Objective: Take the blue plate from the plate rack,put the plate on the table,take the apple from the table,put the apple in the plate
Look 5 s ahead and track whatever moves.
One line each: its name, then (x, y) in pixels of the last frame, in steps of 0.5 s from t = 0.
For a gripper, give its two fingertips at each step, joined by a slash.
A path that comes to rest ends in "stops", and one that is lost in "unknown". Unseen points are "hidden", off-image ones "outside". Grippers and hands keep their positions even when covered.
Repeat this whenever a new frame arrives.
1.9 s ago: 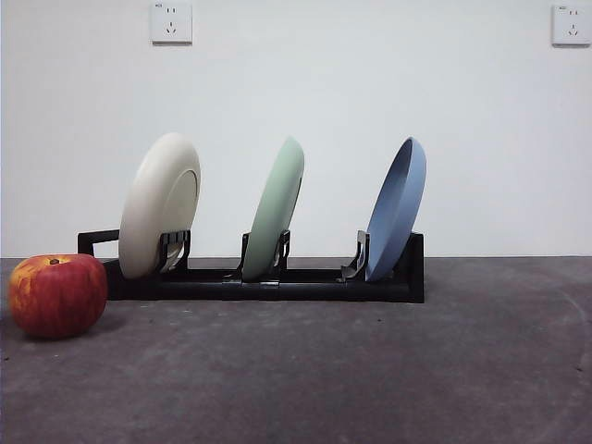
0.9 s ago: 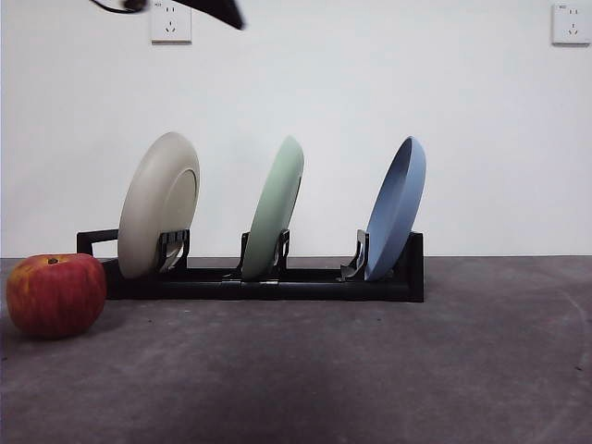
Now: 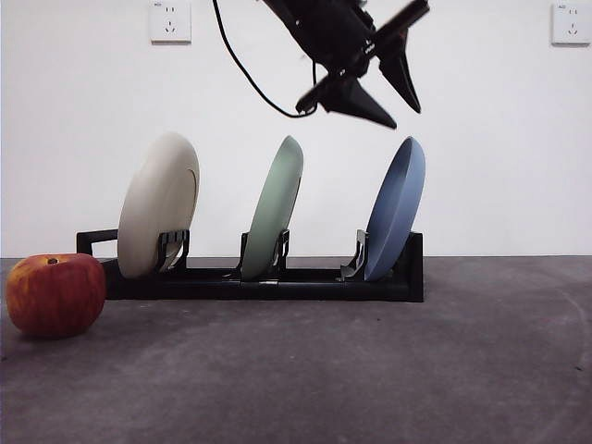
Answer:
blue plate: (396, 209) (396, 209) (395, 208) (395, 200) (383, 89) (345, 21) (336, 62) (267, 237) (233, 331) (239, 340) (244, 345)
left gripper: (396, 128)/(420, 113) (407, 173)/(431, 162) (410, 165)/(424, 165) (413, 154)/(426, 155) (409, 40)/(423, 40) outside outside outside (276, 347)/(273, 362) (305, 310)/(299, 322) (328, 262)/(319, 270)

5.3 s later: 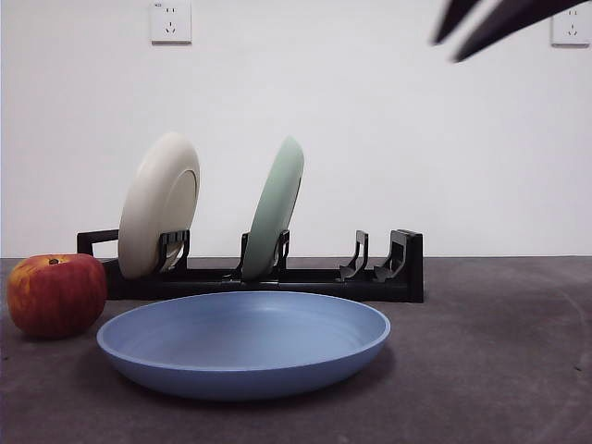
red apple: (57, 295) (57, 295) (57, 295) (56, 295) (59, 282) (83, 227) (129, 131) (194, 86) (247, 210) (264, 279) (266, 301)
right gripper: (434, 43)/(453, 61) (104, 79)/(203, 137) (15, 174)/(132, 210) (4, 278)/(120, 287) (5, 285)/(113, 291) (27, 239)/(128, 237) (72, 149)/(178, 133) (136, 97)/(245, 93) (186, 223)/(300, 216) (207, 296)/(315, 280) (209, 195)/(319, 203)

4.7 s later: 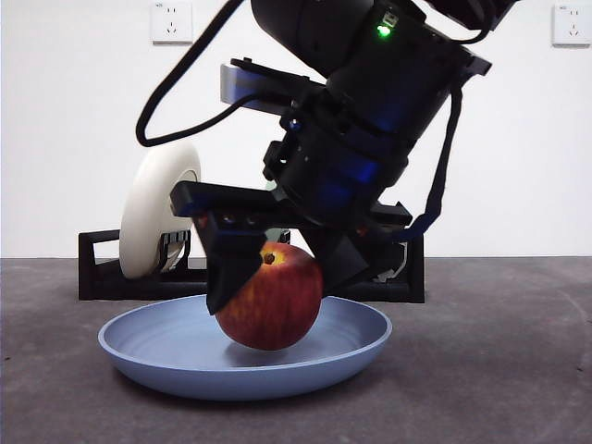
red apple: (268, 296) (264, 305) stops
right gripper: (212, 314)/(319, 295) (207, 119)/(318, 144) outside outside outside outside outside outside outside outside outside

